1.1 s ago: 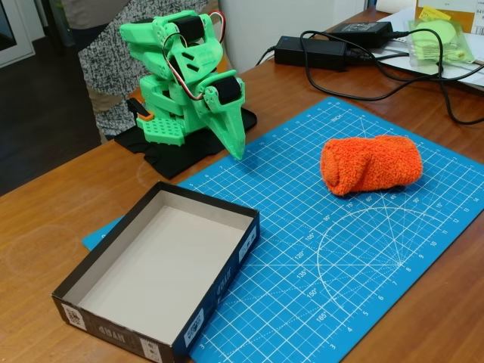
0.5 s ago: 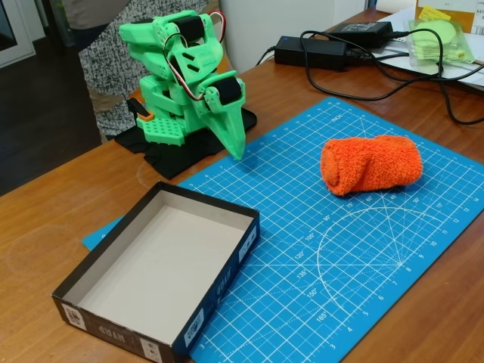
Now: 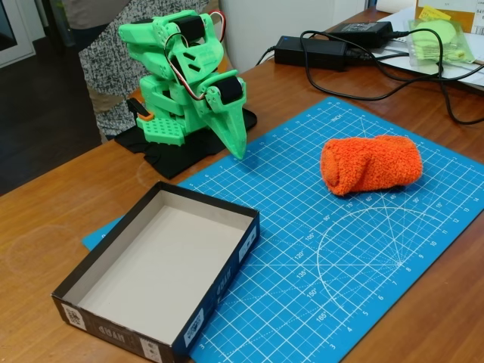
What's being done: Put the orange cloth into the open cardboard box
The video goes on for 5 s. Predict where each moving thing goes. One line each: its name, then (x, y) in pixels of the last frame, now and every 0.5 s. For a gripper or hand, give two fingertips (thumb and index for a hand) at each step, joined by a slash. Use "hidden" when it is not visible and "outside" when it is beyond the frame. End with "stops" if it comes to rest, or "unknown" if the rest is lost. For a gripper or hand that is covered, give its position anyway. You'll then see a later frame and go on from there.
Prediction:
orange rolled cloth: (371, 164) (371, 164) (371, 164) (371, 164) (372, 168) (370, 165) (318, 147) (253, 124) (216, 142) (197, 185) (178, 228)
human hand: outside outside outside (38, 277)/(51, 306) (54, 298)/(68, 326) (47, 291)/(70, 326) outside outside outside outside outside
gripper: (242, 157)/(242, 157) (250, 138)/(250, 138) (319, 132)/(334, 133) (361, 139)/(383, 148) (362, 169)/(378, 187) (368, 174)/(384, 185) (356, 151)/(358, 152) (299, 115)/(300, 114) (186, 170)/(188, 170) (160, 222)/(161, 223) (184, 234)/(187, 235)

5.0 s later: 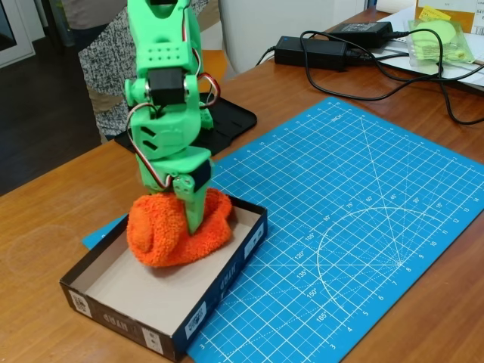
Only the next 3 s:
orange rolled cloth: (178, 228) (184, 228) (189, 229) (194, 229) stops
open black cardboard box: (166, 265) (170, 265) (174, 264) (178, 263) stops
gripper: (184, 234)/(187, 235) (176, 216)/(203, 227) (207, 148)/(226, 152) (267, 152)/(267, 152) (254, 152)/(254, 152) stops

